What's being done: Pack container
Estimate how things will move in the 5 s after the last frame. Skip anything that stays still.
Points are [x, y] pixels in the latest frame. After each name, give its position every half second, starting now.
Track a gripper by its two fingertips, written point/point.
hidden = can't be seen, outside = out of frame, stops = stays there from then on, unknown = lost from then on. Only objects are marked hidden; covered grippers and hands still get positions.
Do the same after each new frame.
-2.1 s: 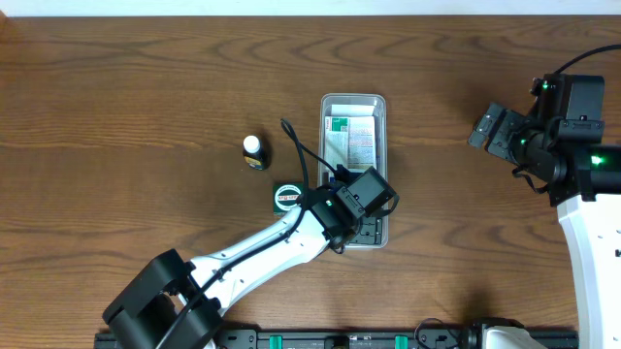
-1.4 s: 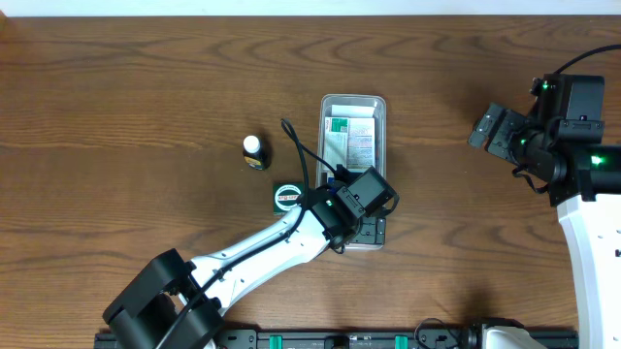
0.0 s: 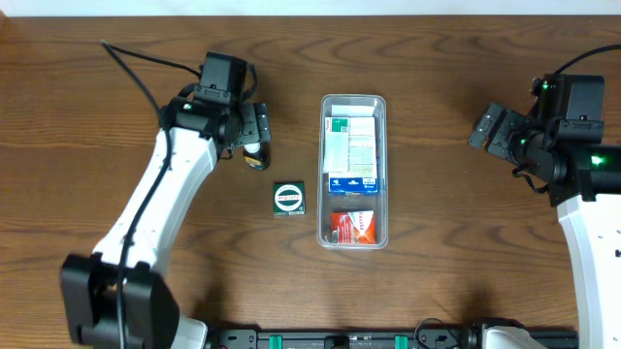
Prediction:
robot's left gripper: [212, 130]/[258, 124] [231, 141]/[264, 139] [243, 143]/[262, 142] [244, 149]/[257, 148] [260, 139]/[274, 140] [338, 177]/[351, 182] [349, 182]/[357, 192] [369, 181]/[373, 193] [372, 192]/[376, 204] [375, 194]/[379, 205] [375, 183]/[379, 194]

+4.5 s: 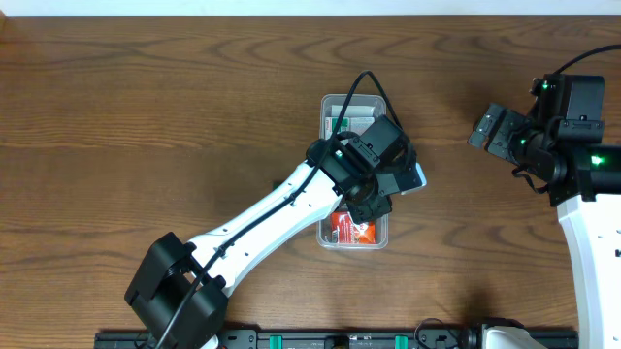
robot's left gripper: [375, 194]/[379, 205] [375, 183]/[379, 194] [377, 184]/[381, 195] [378, 186]/[383, 197] [378, 184]/[383, 195] [373, 177]/[378, 188] [374, 181]/[379, 191] [375, 183]/[380, 194] stops

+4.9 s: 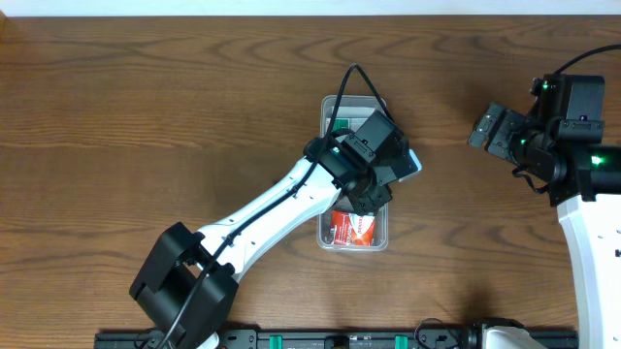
green box with white circle: hidden hidden hidden hidden [288, 199] [289, 199] [293, 199] [279, 198] [264, 196] stops
robot's left gripper: [375, 186]/[380, 196] [375, 185]/[381, 196] [367, 173]/[386, 203] [237, 136]/[280, 146] [233, 172]/[272, 168] [261, 185]/[298, 185] [270, 194]/[305, 192] [252, 193]/[288, 189] [238, 191]/[272, 186] [243, 185]/[283, 175] [242, 201]/[280, 187]

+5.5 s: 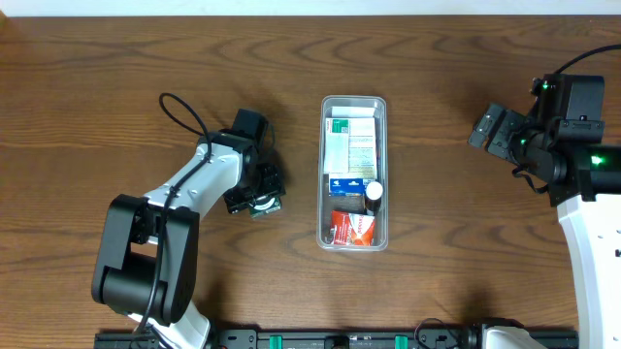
green box with white circle: [264, 199] [262, 200] [260, 202] [259, 203] hidden hidden hidden hidden hidden hidden [355, 230]
robot's left gripper: [247, 204]/[277, 194] [243, 192]/[274, 187] [234, 185]/[278, 181] [237, 201]/[277, 196] [252, 204]/[278, 199] [246, 191]/[275, 189] [315, 193]/[346, 199] [341, 218]/[370, 224] [327, 219]/[375, 228] [188, 186]/[251, 178] [113, 209]/[183, 194]

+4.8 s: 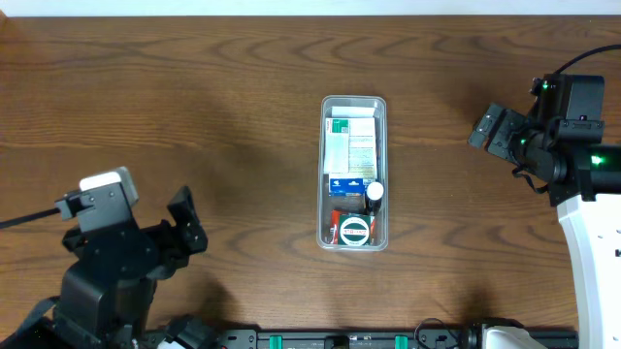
robot's left gripper: [119, 205]/[187, 189] [113, 209]/[183, 194] [113, 209]/[183, 194] [112, 209]/[182, 194] [112, 209]/[182, 194] [112, 209]/[182, 194] [112, 209]/[182, 194] [112, 211]/[181, 196] [89, 210]/[152, 183] [147, 221]/[203, 215] [167, 228]/[217, 224]
robot's right gripper: [477, 121]/[527, 144] [478, 121]/[527, 144] [478, 126]/[530, 147] [464, 170]/[520, 171] [456, 218]/[508, 219] [446, 230]/[494, 231] stops

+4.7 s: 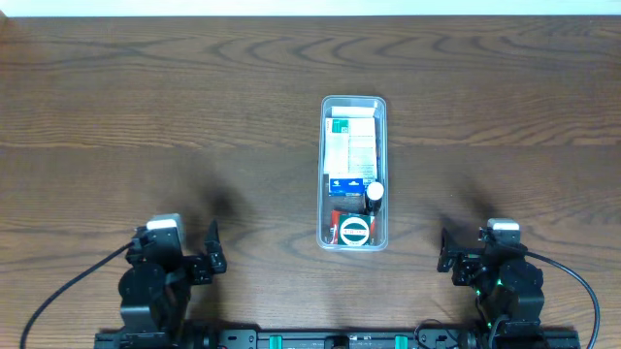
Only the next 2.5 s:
robot's left gripper: [160, 228]/[212, 224] [170, 231]/[220, 226] stops

